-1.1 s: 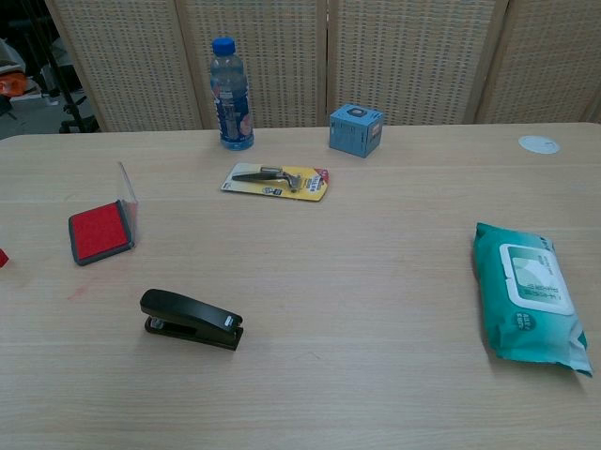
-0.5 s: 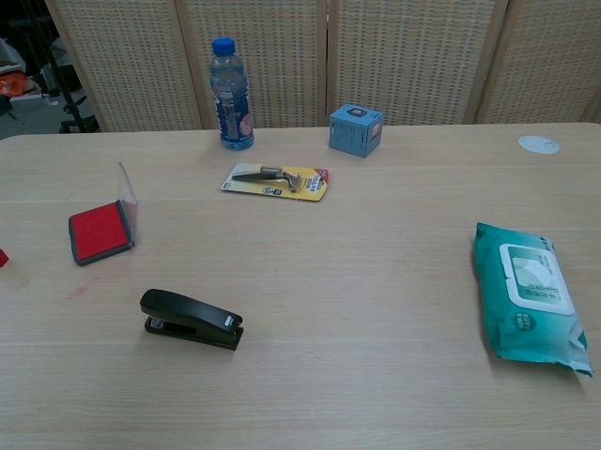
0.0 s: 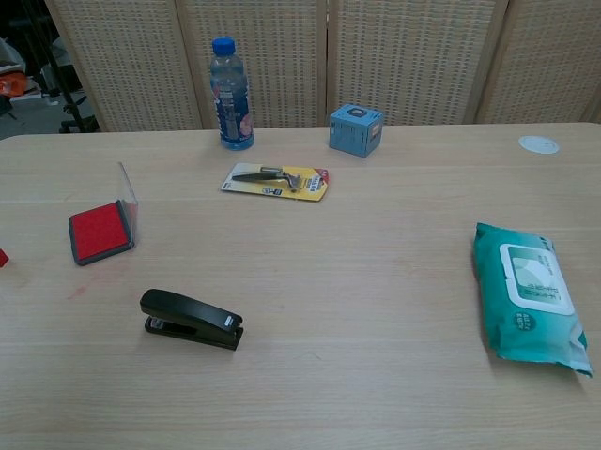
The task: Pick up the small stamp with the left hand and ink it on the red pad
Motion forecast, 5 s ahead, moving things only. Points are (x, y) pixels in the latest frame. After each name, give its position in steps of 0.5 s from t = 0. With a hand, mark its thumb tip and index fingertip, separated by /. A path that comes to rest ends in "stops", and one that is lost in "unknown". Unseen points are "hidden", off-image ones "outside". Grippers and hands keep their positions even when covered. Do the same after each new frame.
small white stamp with red base: (2, 258) (2, 258) (2, 258) (2, 258) (2, 259) (1, 259) (9, 238) (56, 196) (74, 200) (81, 212) (81, 219)
left robot hand: outside outside outside outside outside outside outside (47, 177)/(61, 168) (56, 190)/(70, 181) (64, 203)/(78, 193) (65, 210)/(77, 200)

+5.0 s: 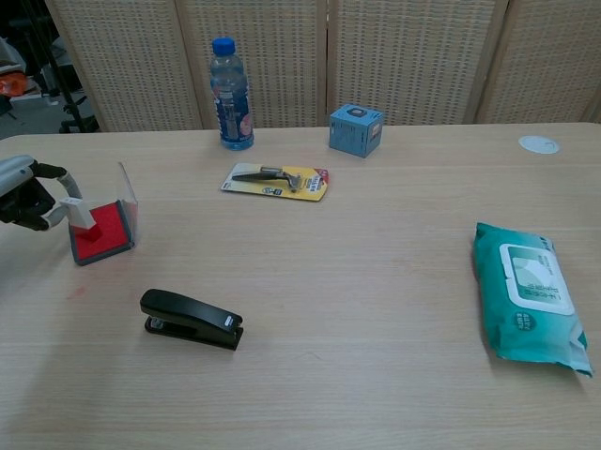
small white stamp with red base: (81, 219) (80, 222) (81, 222) (82, 222) (63, 178) (18, 190) (14, 223) (18, 237) stops
left robot hand: (65, 210)/(77, 200) (64, 214)/(75, 203) (66, 216)/(77, 205) (69, 214)/(81, 205) (45, 168)/(61, 160) (1, 180)/(13, 172) (0, 214)/(11, 205) (1, 227)/(15, 218) (3, 231)/(18, 222) stops

